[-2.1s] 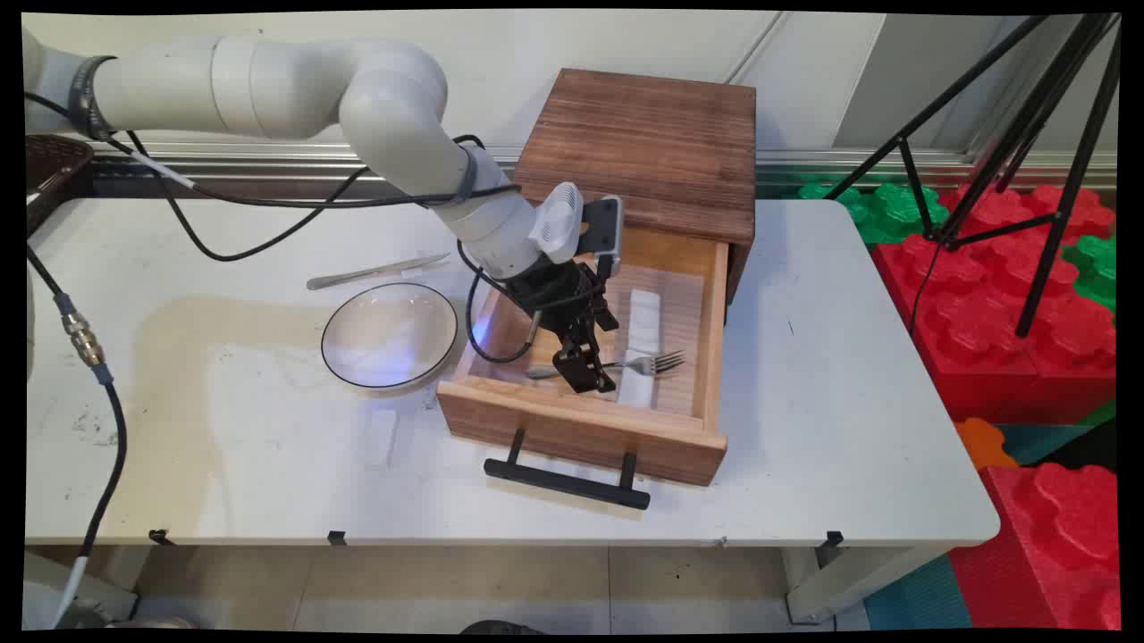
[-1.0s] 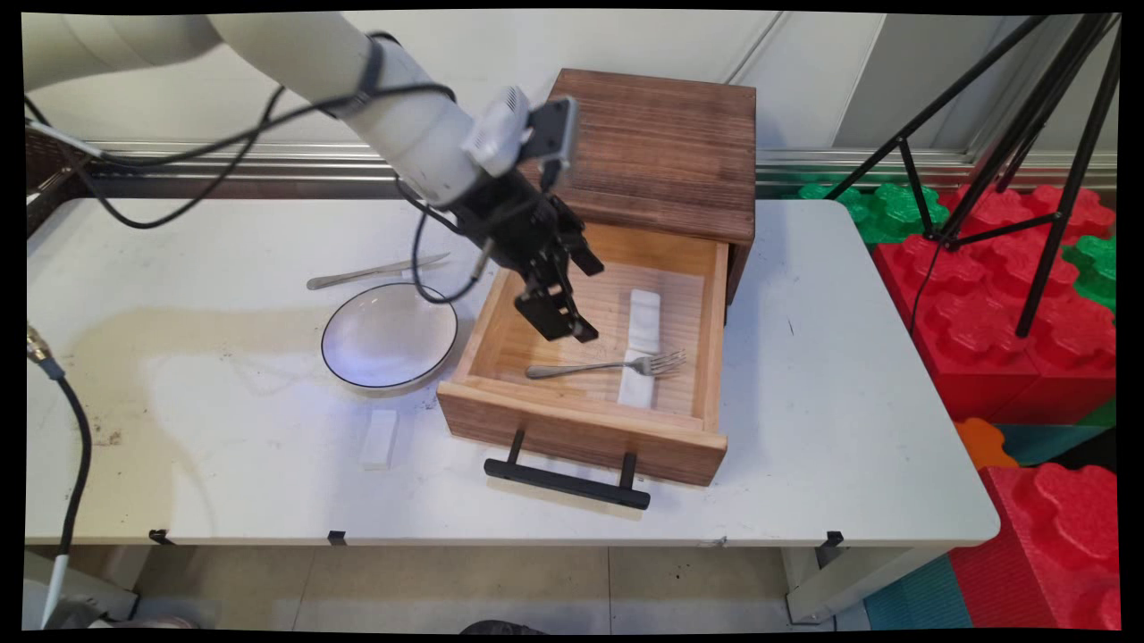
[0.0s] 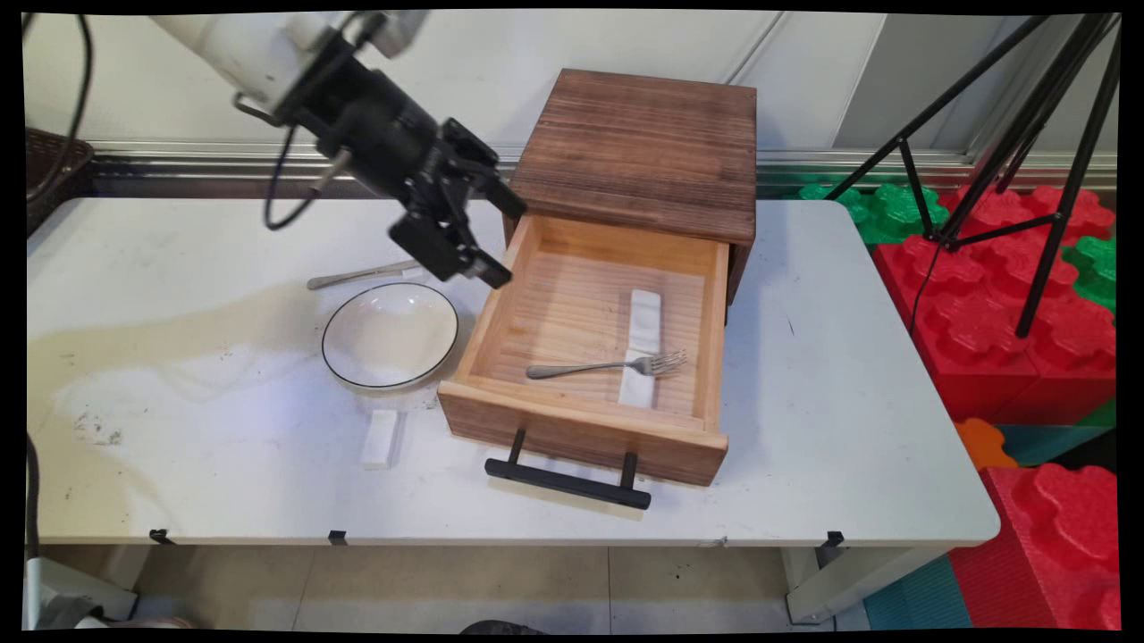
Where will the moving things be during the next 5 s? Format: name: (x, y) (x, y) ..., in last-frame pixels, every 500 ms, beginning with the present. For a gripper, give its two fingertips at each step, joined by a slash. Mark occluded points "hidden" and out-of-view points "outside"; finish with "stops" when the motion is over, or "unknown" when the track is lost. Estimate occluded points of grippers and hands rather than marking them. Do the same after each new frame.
black robot gripper: (504, 280)/(520, 211) (459, 263)/(479, 196) (424, 248)/(445, 182) (383, 246)/(398, 184) (342, 243)/(351, 186) (345, 256)/(351, 203) (354, 271)/(358, 222) (360, 276)/(362, 230) (366, 282)/(368, 238) (372, 285)/(373, 253) (379, 275)/(379, 264)

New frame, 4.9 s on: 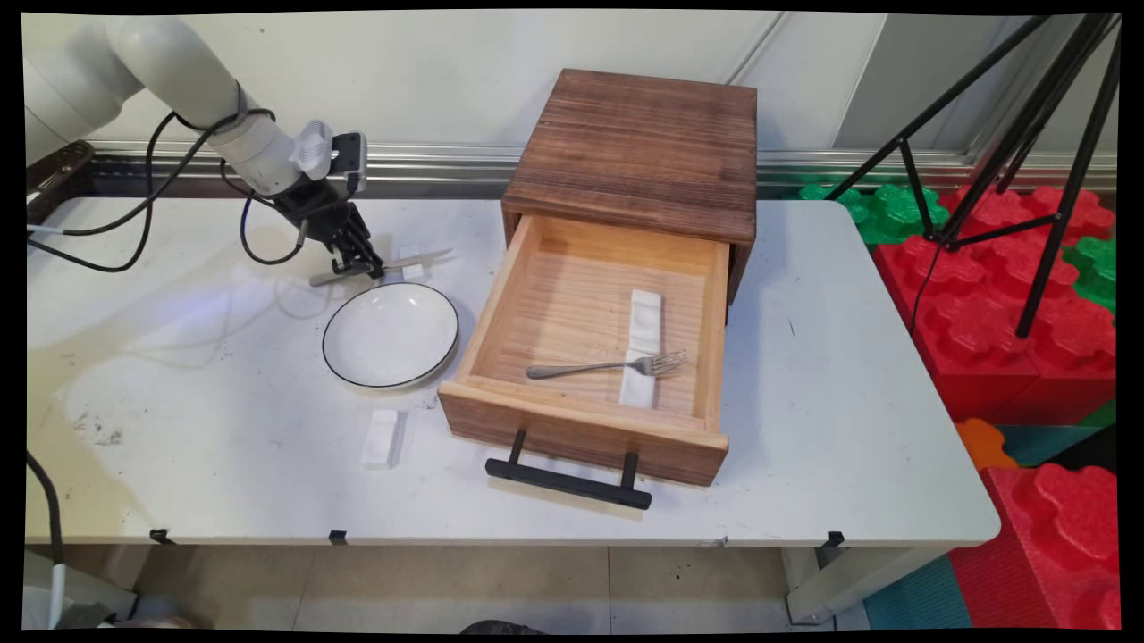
silver table knife: (381, 268) (381, 267) (379, 254) (375, 233) (383, 209) (421, 181) (483, 176) (551, 177) (599, 205) (620, 244) (627, 280)
black robot gripper: (379, 275)/(379, 264) (379, 274)/(379, 263) (377, 261)/(377, 250) (373, 241)/(374, 229) (379, 219)/(381, 207) (416, 193)/(419, 179) (476, 189)/(479, 175) (541, 191)/(545, 176) (590, 218)/(592, 204) (612, 255)/(614, 242) (622, 291)/(624, 279)

